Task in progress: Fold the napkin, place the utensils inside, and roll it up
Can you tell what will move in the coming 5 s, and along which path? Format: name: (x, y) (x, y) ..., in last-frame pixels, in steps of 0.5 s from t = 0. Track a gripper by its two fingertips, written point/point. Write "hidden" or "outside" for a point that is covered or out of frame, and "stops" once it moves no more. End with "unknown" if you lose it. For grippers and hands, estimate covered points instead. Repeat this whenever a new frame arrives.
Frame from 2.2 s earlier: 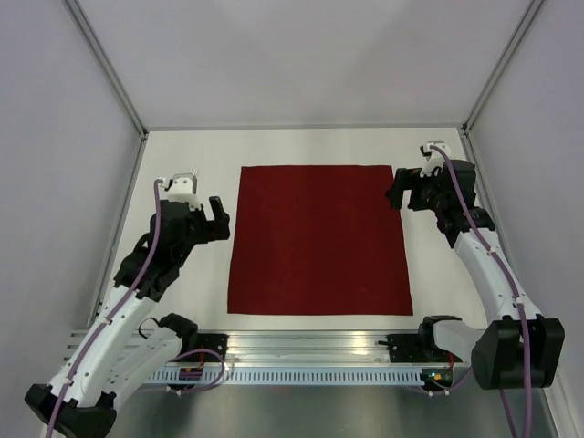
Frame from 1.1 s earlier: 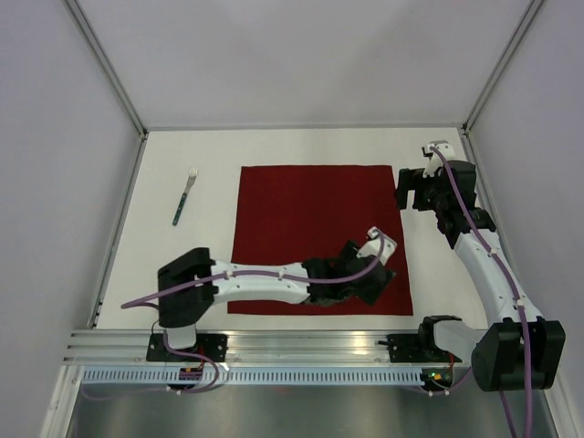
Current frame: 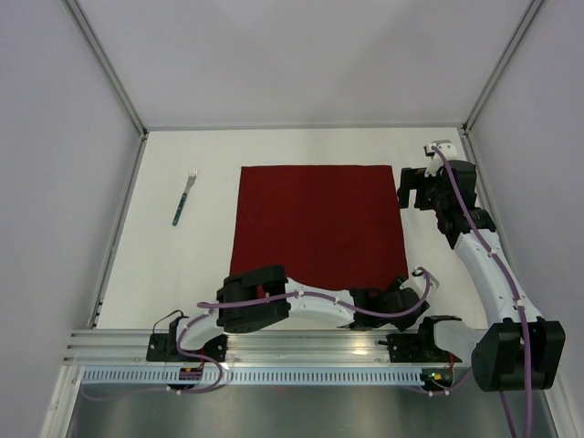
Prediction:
dark red napkin: (318, 239) (318, 239) (319, 239) (315, 237) (303, 229) (293, 220) (289, 217) (288, 215) stops
robot's left gripper: (401, 301)/(413, 315) (408, 307)/(408, 307) (410, 306)/(410, 306) (395, 270)/(395, 270) (330, 212)/(330, 212) (289, 188)/(289, 188) (271, 170)/(271, 170) (259, 167)/(259, 167) (253, 163)/(253, 163) (252, 165)/(252, 165) (250, 167)/(250, 167)

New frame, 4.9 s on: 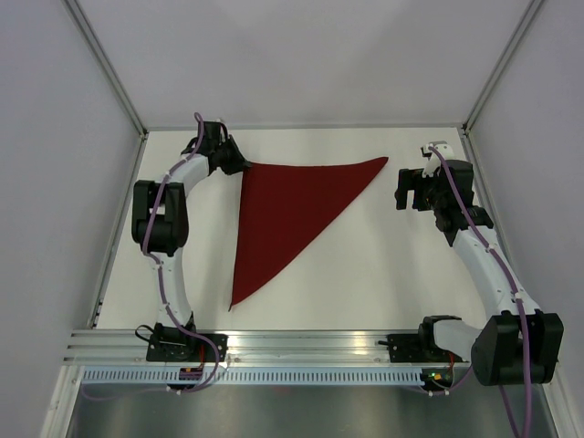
fork with green handle: hidden hidden (184, 196) (184, 196) (184, 196) (194, 188) (230, 174) (298, 196) (311, 212) (317, 219) (317, 221)
robot's left gripper: (251, 166)/(251, 166) (239, 172)/(251, 164) (187, 176)/(206, 167) (176, 199)/(195, 193) (180, 199)/(190, 195) (193, 195)/(193, 195) (226, 158)/(226, 158) (300, 196)/(300, 196) (317, 224)/(317, 224) stops

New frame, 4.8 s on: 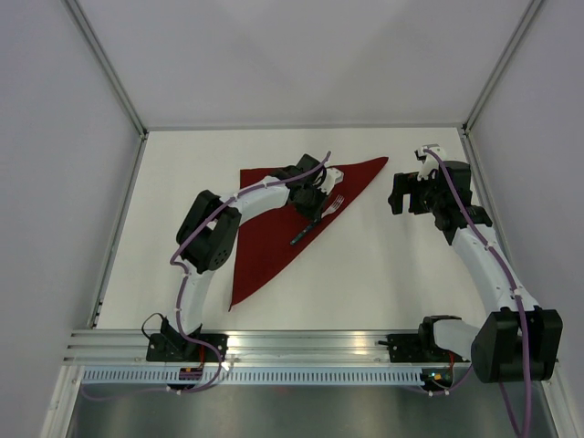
robot's left gripper: (319, 221)/(319, 221) (318, 224)/(318, 224) (319, 224)/(319, 224) (320, 225)/(320, 225) (319, 225)/(322, 227) (316, 220)/(325, 225) (273, 168)/(290, 173) (186, 176)/(209, 174) (184, 190)/(206, 188) (185, 193)/(207, 191) (186, 195)/(209, 193)
robot's right gripper: (390, 198)/(420, 194) (390, 199)/(420, 194) (390, 198)/(420, 194) (390, 199)/(420, 194) (390, 199)/(420, 194) (390, 199)/(419, 194) (346, 216)/(368, 202) (271, 284)/(279, 256) (249, 310)/(251, 282) (239, 315)/(240, 288) (236, 310)/(236, 293)

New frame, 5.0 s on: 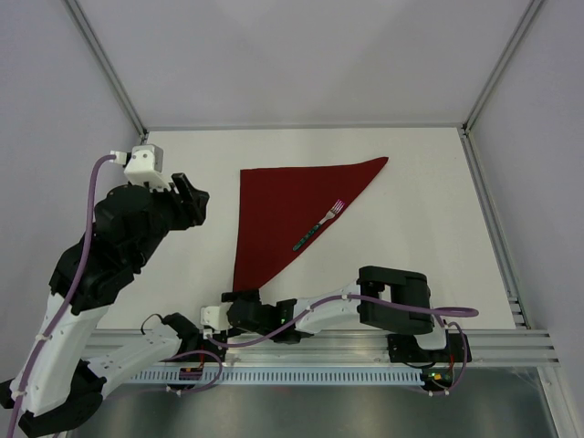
dark red napkin: (287, 214) (287, 213) (288, 211) (294, 204) (298, 199) (300, 197) stops
robot's left gripper: (186, 195)/(208, 193) (189, 195)/(211, 193) (187, 195)/(210, 193) (198, 188)/(220, 187) (212, 186)/(234, 185) (220, 188)/(241, 188) (232, 195)/(252, 196) (246, 206)/(265, 207) (256, 215)/(274, 216) stops
robot's right gripper: (235, 312)/(236, 291) (237, 301)/(237, 300) (237, 270)/(237, 270) (288, 210)/(288, 209) (321, 197)/(321, 197) (334, 201)/(334, 201) (336, 204)/(339, 201) (346, 180)/(361, 174) (372, 171)/(389, 173) (374, 163)/(386, 169) (377, 167)/(377, 167)

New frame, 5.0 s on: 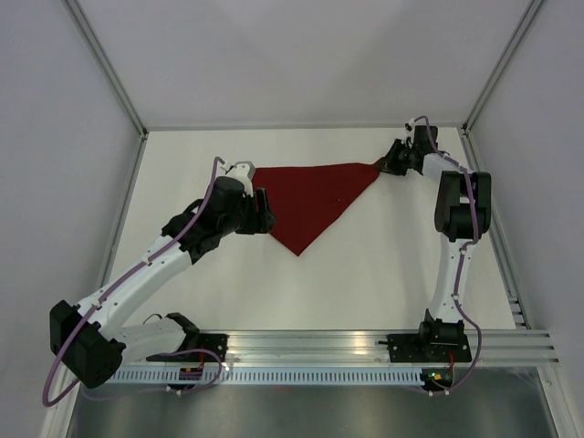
dark red napkin: (303, 195) (301, 198) (295, 201) stops
robot's left gripper: (257, 219)/(275, 219) (258, 217)/(276, 216) (250, 211)/(267, 208) (249, 210)/(266, 208) (249, 213)/(266, 211) (250, 215)/(267, 212) (268, 216)/(285, 215) (262, 225)/(267, 223) (248, 232)/(248, 232) (248, 225)/(248, 225) (254, 214)/(254, 214)
robot's right gripper: (377, 167)/(378, 168) (352, 156)/(353, 155) (308, 212)/(308, 211) (303, 226)/(303, 226) (301, 235)/(303, 229) (296, 234)/(299, 226) (332, 199)/(336, 196) (337, 197)/(340, 195) (341, 197)/(344, 195) (349, 192)/(353, 190) (348, 195)/(352, 193)

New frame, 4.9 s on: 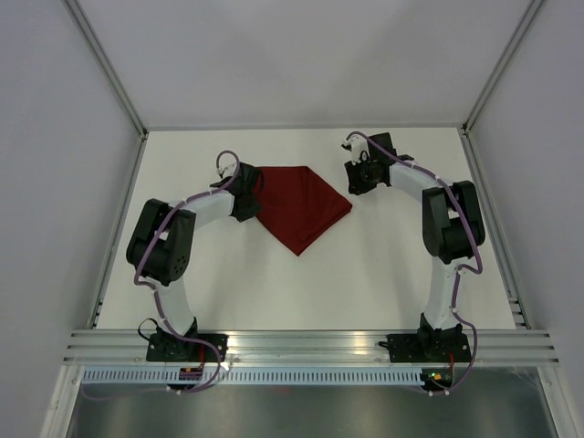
dark red napkin: (296, 203) (299, 204) (305, 208) (307, 210) (308, 210) (308, 210) (308, 210) (308, 209) (307, 207) (308, 209) (309, 212)
robot's left gripper: (253, 215)/(253, 215) (258, 208)/(258, 208) (266, 200)/(267, 200) (268, 196)/(274, 194) (235, 162)/(248, 158) (211, 153)/(229, 147) (209, 166)/(226, 160) (215, 179)/(232, 174) (219, 186)/(236, 181) (237, 203)/(253, 202) (277, 226)/(289, 232)
robot's right gripper: (350, 191)/(354, 188) (344, 208)/(348, 205) (349, 236)/(352, 233) (351, 240)/(355, 235) (339, 231)/(347, 216) (310, 248)/(313, 225) (308, 250)/(311, 227) (308, 249)/(310, 231) (307, 245)/(308, 235) (308, 241)/(308, 236) (312, 248)/(312, 246)

